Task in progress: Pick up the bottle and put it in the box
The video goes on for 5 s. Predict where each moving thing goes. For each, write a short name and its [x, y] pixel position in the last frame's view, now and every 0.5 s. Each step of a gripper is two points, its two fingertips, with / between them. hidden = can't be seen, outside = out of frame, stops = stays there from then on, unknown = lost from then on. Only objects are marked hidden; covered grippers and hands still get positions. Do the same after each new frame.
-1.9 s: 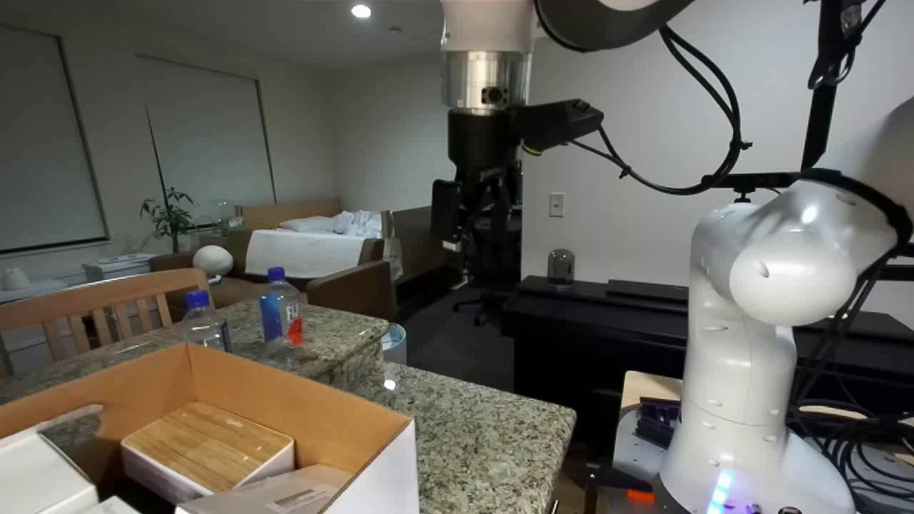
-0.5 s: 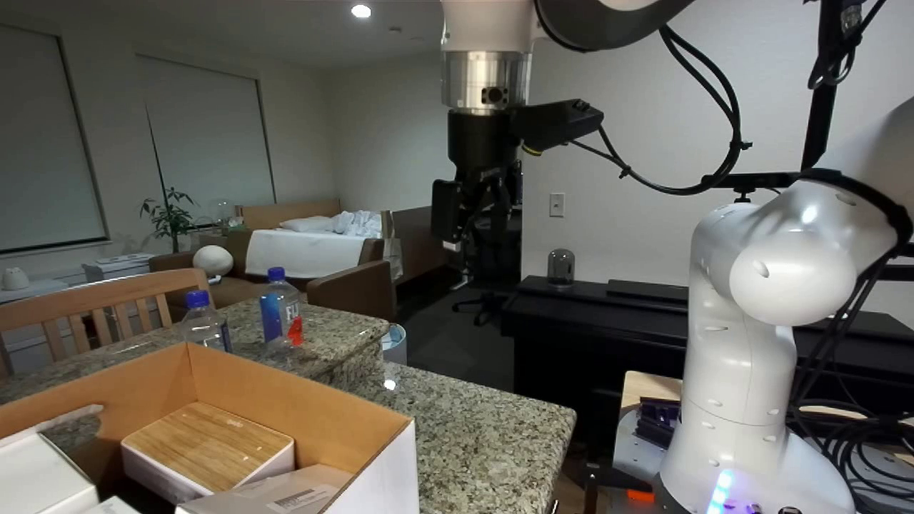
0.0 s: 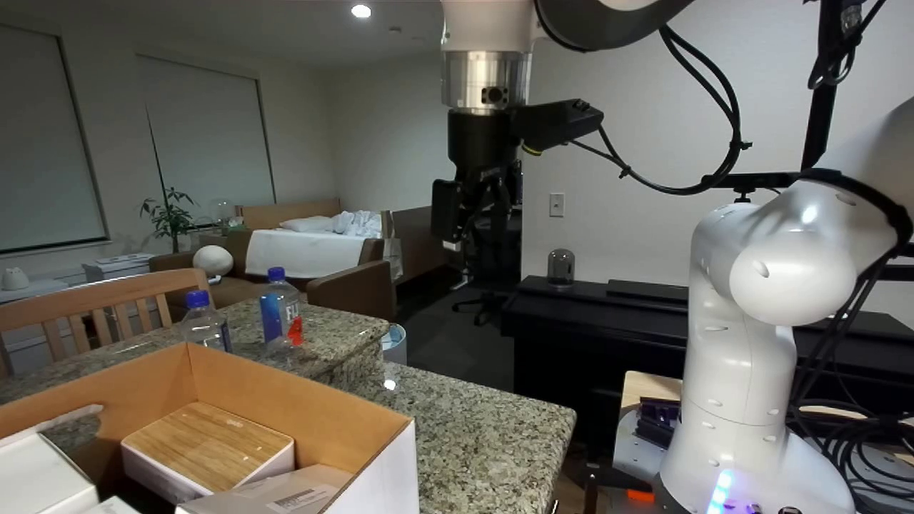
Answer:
gripper: [497, 240]/[458, 265] [500, 241]/[456, 266] [504, 234]/[447, 258] [524, 240]/[477, 266] [544, 242]/[508, 267] [544, 241]/[508, 266] [530, 238]/[492, 259] [487, 243]/[445, 260] [432, 239]/[387, 256] [422, 240]/[377, 258] [394, 240]/[346, 249]

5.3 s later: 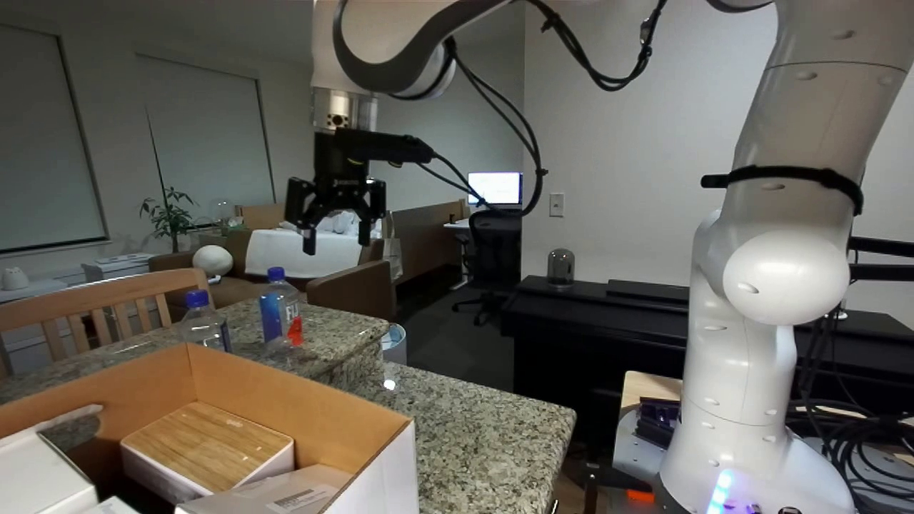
gripper: [362, 246]/[312, 254] [289, 268]/[232, 276] [268, 270]/[210, 279] [253, 268]/[194, 276] [243, 291]/[186, 301] [211, 300]/[179, 306] [202, 307]/[198, 308] [215, 302]/[185, 308] [219, 296]/[166, 306] [199, 300]/[175, 303] [198, 300]/[176, 304]

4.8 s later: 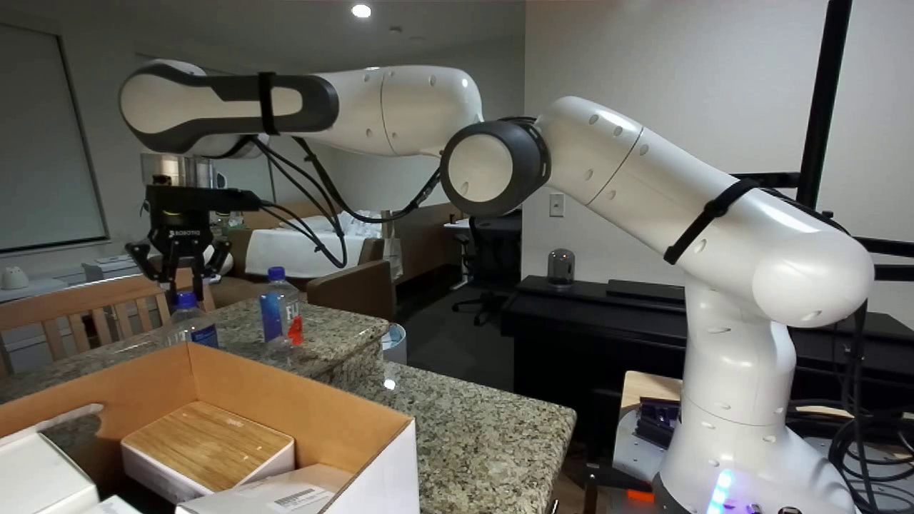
clear water bottle with blue cap: [197, 350] [205, 335] [227, 297] [227, 283] [192, 249] [152, 242] [93, 300] [41, 350] [29, 392] [84, 422] [172, 444]
gripper: [198, 300]/[175, 303] [206, 288]/[184, 291] [232, 239]/[210, 242] [229, 228]/[206, 232] [190, 171]/[161, 171] [164, 164]/[132, 162] [108, 216]/[72, 215] [54, 253]/[12, 254] [16, 279]/outside [33, 295]/outside [56, 273]/outside

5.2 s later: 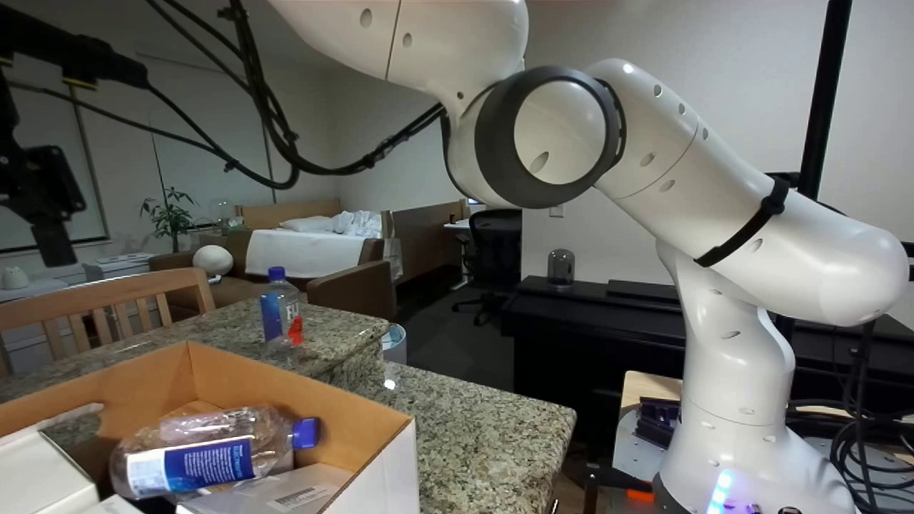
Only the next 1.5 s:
gripper: [62, 265]/outside [116, 236]/[20, 257] [225, 201]/[161, 210] [282, 190]/[227, 195]

